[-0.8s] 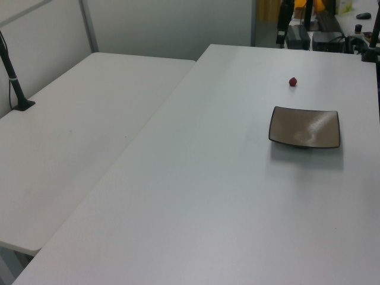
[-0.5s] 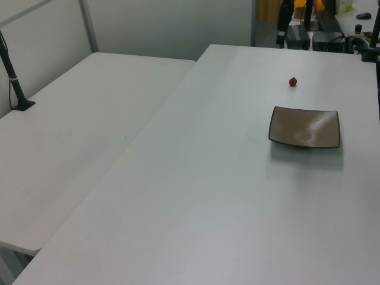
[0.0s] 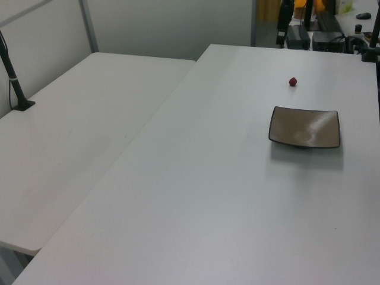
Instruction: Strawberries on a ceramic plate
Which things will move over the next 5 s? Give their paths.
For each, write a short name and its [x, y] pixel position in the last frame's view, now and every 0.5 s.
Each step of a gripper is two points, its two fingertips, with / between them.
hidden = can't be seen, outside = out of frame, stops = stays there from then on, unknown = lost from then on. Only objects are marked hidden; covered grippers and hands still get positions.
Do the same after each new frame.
gripper: [283, 35]/[280, 45] [280, 37]/[276, 48] [274, 40]/[269, 52] [275, 46]/[268, 58] [280, 53]/[275, 66] [288, 53]/[285, 66] [287, 57]/[288, 70] [290, 61]/[291, 75] [294, 68]/[295, 79] [295, 74]/[295, 84] [294, 78]/[294, 82]

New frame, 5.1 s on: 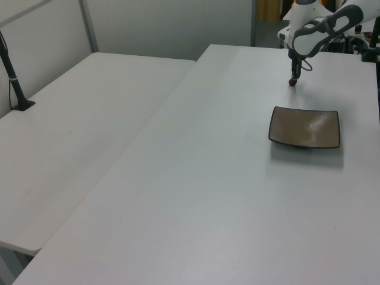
red strawberry: [293, 82] [293, 82] [292, 80] [299, 74] [308, 68] [313, 77] [312, 101] [304, 122] [300, 131] stops
gripper: [294, 78]/[294, 82] [294, 78]/[294, 82] [294, 77]/[294, 80] [301, 70]/[301, 73] [309, 64]/[310, 67] [315, 73]/[316, 74] [313, 97]/[314, 99] [306, 117]/[308, 120] [300, 128]/[301, 131] [295, 116]/[296, 125] [292, 61]/[290, 70]

